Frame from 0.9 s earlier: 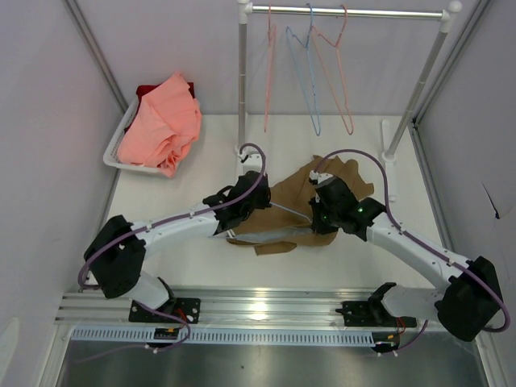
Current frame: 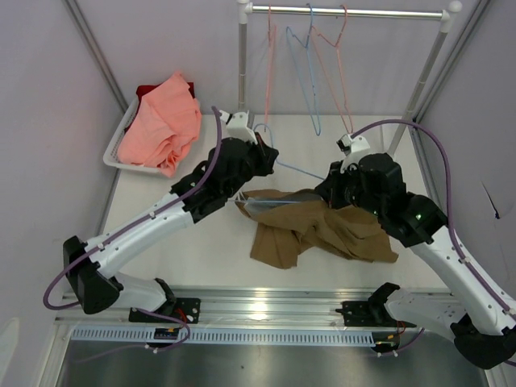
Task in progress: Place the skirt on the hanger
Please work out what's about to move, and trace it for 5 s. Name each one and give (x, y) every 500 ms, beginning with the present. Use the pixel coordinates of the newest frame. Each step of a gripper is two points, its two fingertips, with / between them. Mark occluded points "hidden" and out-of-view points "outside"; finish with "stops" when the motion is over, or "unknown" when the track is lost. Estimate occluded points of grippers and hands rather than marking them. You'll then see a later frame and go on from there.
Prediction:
brown skirt: (316, 227) (312, 230) (310, 231) (309, 233) (309, 233) (311, 234) (318, 235) (354, 230) (369, 196) (376, 134) (369, 134)
light blue wire hanger: (279, 179) (282, 176) (289, 179) (301, 191) (306, 195) (311, 199) (345, 201) (383, 180) (400, 130) (415, 71) (409, 66)
robot's left gripper: (277, 152)/(277, 152) (285, 147)/(285, 147) (287, 149)/(287, 149) (293, 155)/(293, 155) (295, 158)/(295, 158) (299, 160)/(299, 160) (286, 142)/(305, 153) (263, 130)/(284, 140) (238, 138)/(257, 149) (231, 150)/(250, 161) (228, 152)/(248, 162)
robot's right gripper: (316, 188)/(316, 188) (315, 199)/(321, 197) (314, 203)/(328, 192) (290, 187)/(306, 175) (287, 180)/(296, 173) (295, 181)/(295, 180) (341, 190)/(341, 190) (380, 166)/(380, 166) (395, 115)/(395, 115) (415, 54)/(415, 54) (405, 59)/(405, 59)

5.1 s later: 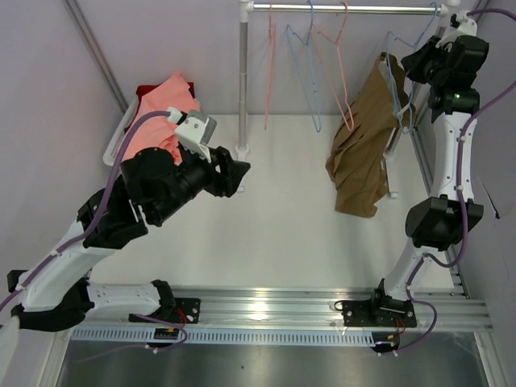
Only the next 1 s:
robot's right gripper: (405, 60)/(405, 60) (400, 64)/(427, 76) (405, 114)/(434, 129)

